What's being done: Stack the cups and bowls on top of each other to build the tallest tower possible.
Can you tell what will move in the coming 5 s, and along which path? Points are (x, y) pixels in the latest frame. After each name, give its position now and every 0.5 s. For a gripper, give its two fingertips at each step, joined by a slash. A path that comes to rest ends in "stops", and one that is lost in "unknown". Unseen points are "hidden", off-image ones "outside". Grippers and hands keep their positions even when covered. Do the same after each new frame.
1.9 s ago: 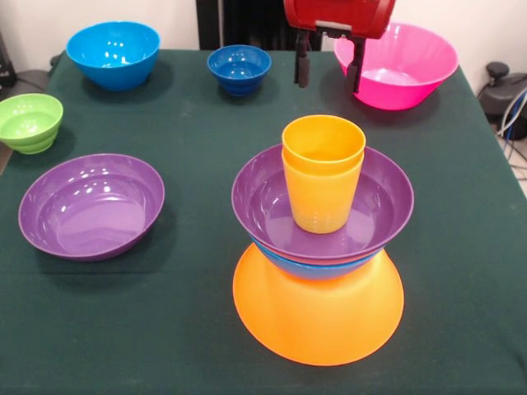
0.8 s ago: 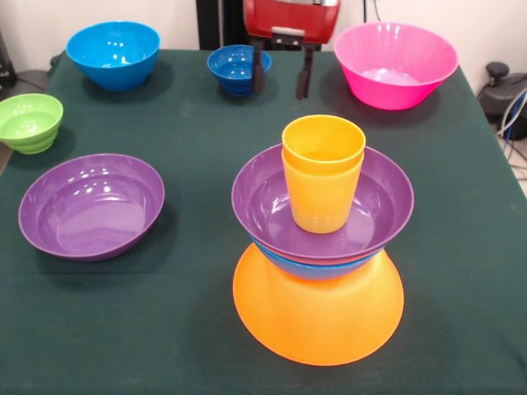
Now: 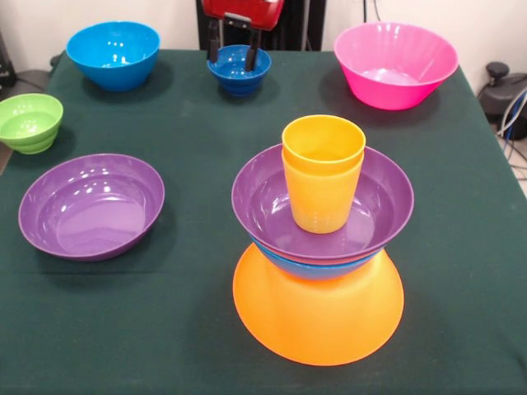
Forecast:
small dark blue bowl: (239, 69) (239, 69) (239, 69) (239, 69) (239, 69) (246, 66) (241, 58) (228, 46) (222, 58) (225, 76) (227, 83)
red robot gripper: (212, 62)/(249, 71) (212, 58)/(246, 67) (221, 58)/(254, 66) (240, 51)/(272, 58) (249, 60)/(279, 67) (253, 63)/(282, 70) (258, 63)/(274, 67) (251, 51)/(260, 54) (240, 44)/(265, 51) (245, 59)/(277, 68) (253, 74)/(285, 83)

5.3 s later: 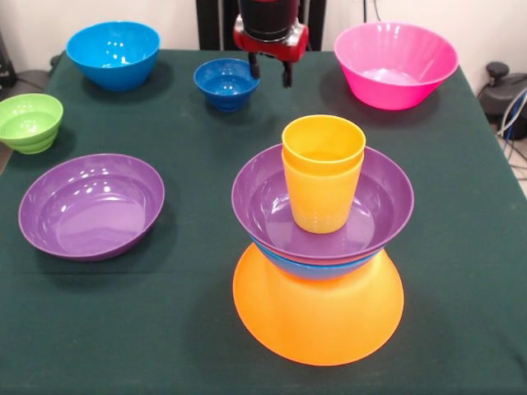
small dark blue bowl: (227, 83) (227, 83) (227, 83) (224, 77) (224, 76) (224, 74) (223, 71) (215, 68) (207, 65) (215, 64) (221, 61)
red robot gripper: (255, 78)/(287, 86) (238, 72)/(271, 80) (231, 86)/(265, 95) (233, 98)/(267, 106) (222, 91)/(255, 102) (211, 81)/(243, 93) (212, 76)/(243, 86) (219, 75)/(242, 81) (228, 76)/(239, 79) (237, 70)/(247, 74) (245, 63)/(255, 67)

